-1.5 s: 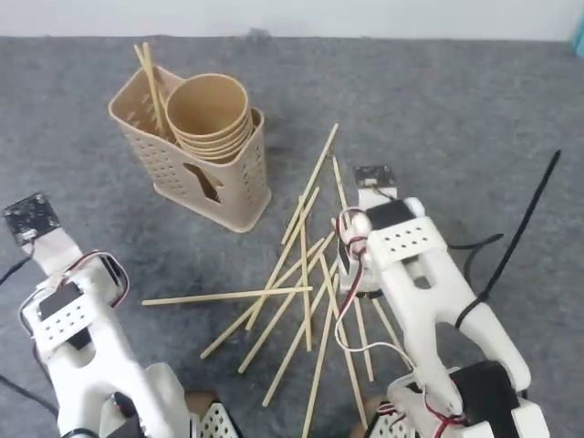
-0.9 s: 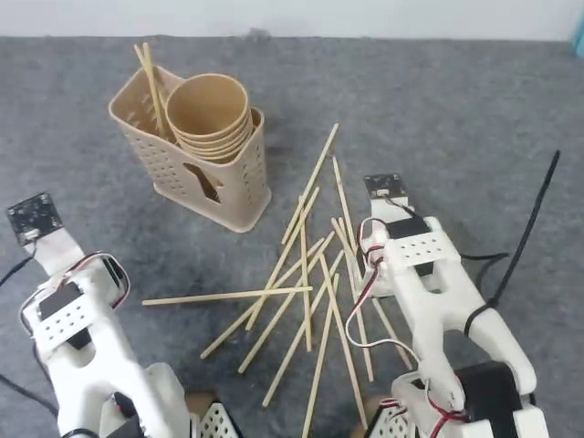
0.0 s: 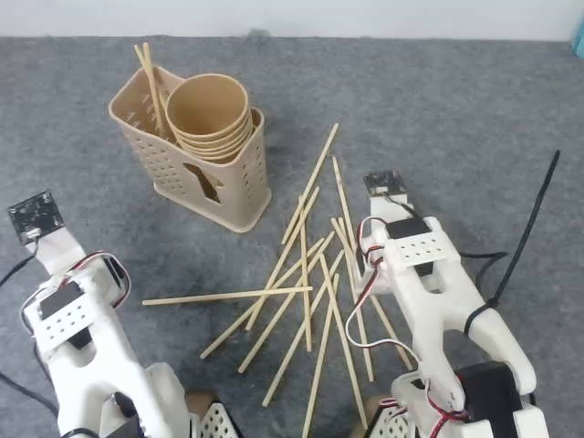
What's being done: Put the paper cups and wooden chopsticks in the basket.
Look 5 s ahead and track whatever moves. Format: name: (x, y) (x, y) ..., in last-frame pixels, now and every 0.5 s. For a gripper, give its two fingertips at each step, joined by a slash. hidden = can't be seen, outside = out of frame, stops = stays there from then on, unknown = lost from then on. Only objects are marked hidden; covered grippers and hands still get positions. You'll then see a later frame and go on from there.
wooden chopstick: (371, 294) (371, 294) (371, 294) (371, 294) (371, 294) (371, 294) (373, 293) (379, 292) (378, 282) (371, 222) (351, 147)
wooden chopstick: (356, 299) (356, 299) (356, 299) (356, 299) (370, 297) (366, 297) (364, 297) (364, 297) (368, 294) (361, 298) (355, 300)
left gripper: (91, 284)/(108, 273) (92, 283)/(109, 273) (93, 283)/(110, 273) (94, 283)/(110, 273) (108, 278)/(124, 271) (102, 272)/(117, 266) (97, 273)/(113, 266) (91, 276)/(107, 266) stops
right gripper: (370, 286)/(389, 283) (360, 284)/(379, 280) (350, 283)/(369, 278) (339, 281)/(360, 276) (336, 284)/(360, 279) (337, 287)/(357, 283) (346, 286)/(368, 282) (353, 261)/(373, 257) (358, 244)/(369, 242) (362, 185)/(374, 185) (353, 112)/(366, 114)

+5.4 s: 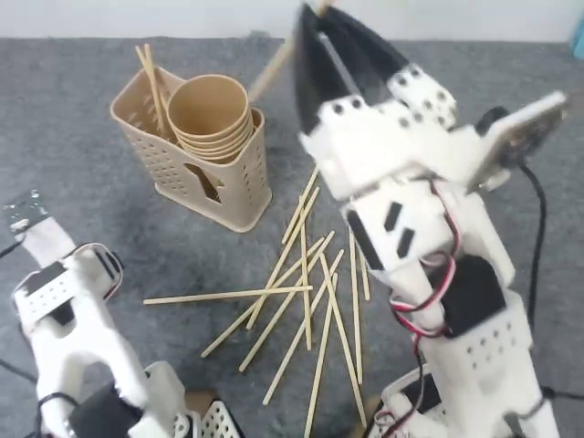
wooden chopstick: (294, 44) (139, 27) (173, 78) (195, 110) stops
wooden chopstick: (357, 228) (357, 228) (357, 228) (357, 228) (357, 228) (357, 229) (356, 230) (369, 259) (389, 303) (396, 325) (397, 328)
left gripper: (88, 278)/(102, 267) (88, 278)/(102, 267) (88, 278)/(102, 267) (88, 278)/(102, 267) (88, 278)/(103, 267) (89, 277)/(103, 266) (89, 277)/(104, 266) (89, 276)/(104, 266) (109, 279)/(146, 274) (162, 273)/(196, 302) (182, 275)/(208, 310)
right gripper: (307, 7)/(325, 7) (135, 0)/(148, 0) (152, 6)/(187, 0) (228, 22)/(273, 18) (335, 88)/(369, 89) (347, 163)/(369, 163) (351, 178)/(362, 178) (364, 192)/(374, 192) (388, 230)/(397, 230) (398, 256)/(408, 257) (400, 260)/(409, 261)

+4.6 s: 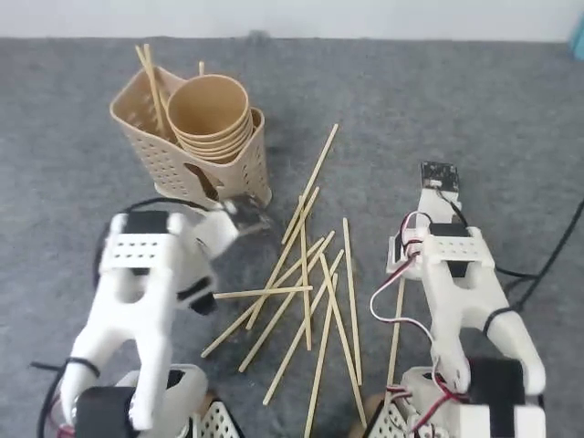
wooden chopstick: (227, 296) (225, 296) (224, 297) (222, 297) (222, 297) (222, 296) (222, 295) (213, 275) (150, 192) (83, 77) (102, 45)
left gripper: (173, 272)/(206, 308) (184, 276)/(209, 311) (195, 280)/(212, 313) (206, 285)/(214, 315) (212, 281)/(224, 326) (218, 286)/(230, 319) (220, 289)/(226, 303) (209, 272)/(214, 280) (143, 191)/(151, 193) (62, 68)/(72, 64) (63, 15)/(73, 12)

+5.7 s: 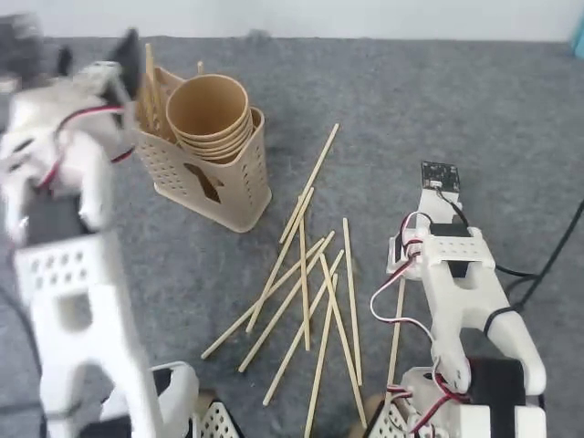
wooden chopstick: (397, 328) (397, 328) (403, 333) (326, 199) (255, 111) (191, 92) (155, 83) (159, 91) (163, 99) stops
wooden chopstick: (146, 102) (159, 105) stops
left gripper: (65, 47)/(133, 30) (0, 219)/(2, 184) (5, 285)/(57, 244) (26, 285)/(75, 241) (41, 283)/(88, 239) (47, 280)/(94, 237) (51, 278)/(98, 235) stops
right gripper: (400, 260)/(409, 261) (400, 260)/(409, 261) (407, 255)/(416, 256) (331, 152)/(347, 147) (254, 74)/(272, 67) (174, 34)/(188, 30) (152, 23)/(164, 19) (216, 52)/(232, 49) (279, 82)/(299, 78) (316, 176)/(337, 172) (341, 230)/(359, 227)

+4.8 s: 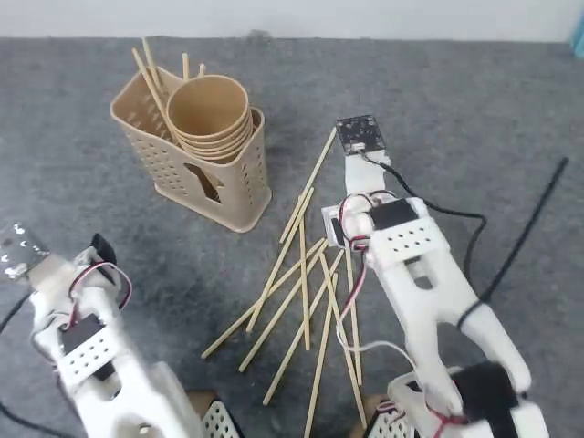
wooden chopstick: (352, 301) (356, 297) (372, 312) (379, 335) (378, 344) stops
wooden chopstick: (281, 260) (281, 260) (281, 260) (281, 260) (281, 260) (281, 260) (281, 260) (281, 260) (288, 243) (233, 146) (69, 70)
wooden chopstick: (263, 297) (263, 297) (263, 297) (263, 297) (263, 297) hidden hidden hidden hidden (214, 160) (83, 99)
wooden chopstick: (305, 273) (305, 273) (305, 273) (305, 273) (305, 273) (304, 274) (302, 276) (301, 278) (308, 284) stops
wooden chopstick: (310, 183) (310, 183) (310, 183) (310, 183) (310, 183) (307, 183) (303, 181) (298, 180) stops
left gripper: (51, 278)/(98, 235) (55, 276)/(102, 234) (56, 276)/(103, 234) (77, 270)/(129, 242) (153, 259)/(210, 261) (211, 256)/(260, 271) (240, 259)/(273, 273) (270, 262)/(286, 274) (273, 255)/(282, 263) (222, 153)/(239, 156) (47, 55)/(62, 41)
right gripper: (338, 233)/(360, 228) (346, 226)/(358, 224) (357, 244)/(367, 242) (369, 263)/(379, 262) (373, 268)/(382, 268) (373, 268)/(382, 268) stops

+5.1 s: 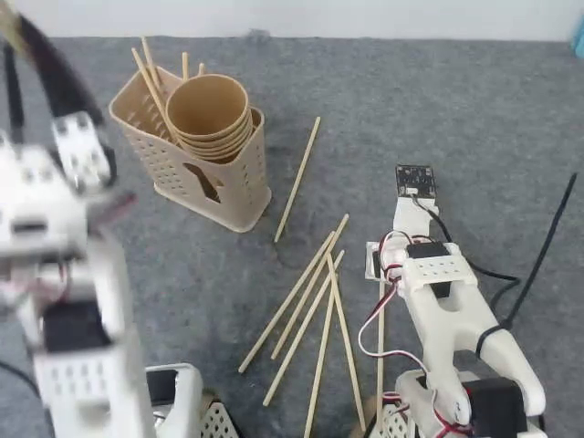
wooden chopstick: (163, 99) (163, 99) (163, 99) (168, 100) (173, 101) (175, 102) (176, 102) (178, 103) hidden hidden hidden
wooden chopstick: (381, 342) (381, 342) (381, 342) (381, 342) (381, 342) (356, 312) (325, 274) (295, 236) (241, 170) (181, 98) hidden
wooden chopstick: (32, 57) (89, 32) (111, 53) (129, 78) (147, 103) (151, 108) stops
wooden chopstick: (50, 84) (105, 57) (128, 78) (129, 96) (129, 115) (132, 116) (134, 114) stops
left gripper: (6, 36)/(20, 18) (53, 0)/(64, 0) (66, 0)/(78, 0) (36, 15)/(72, 4) (6, 29)/(67, 8) (17, 94)/(77, 68) (37, 173)/(91, 142) (58, 251)/(106, 215) (63, 266)/(110, 230) stops
right gripper: (377, 266)/(386, 266) (377, 266)/(386, 266) (377, 266)/(386, 266) (377, 266)/(386, 266) (377, 266)/(386, 266) (346, 232)/(357, 230) (308, 191)/(320, 187) (270, 149)/(283, 143) (211, 89)/(225, 85) (148, 26)/(162, 24) (139, 0)/(166, 0)

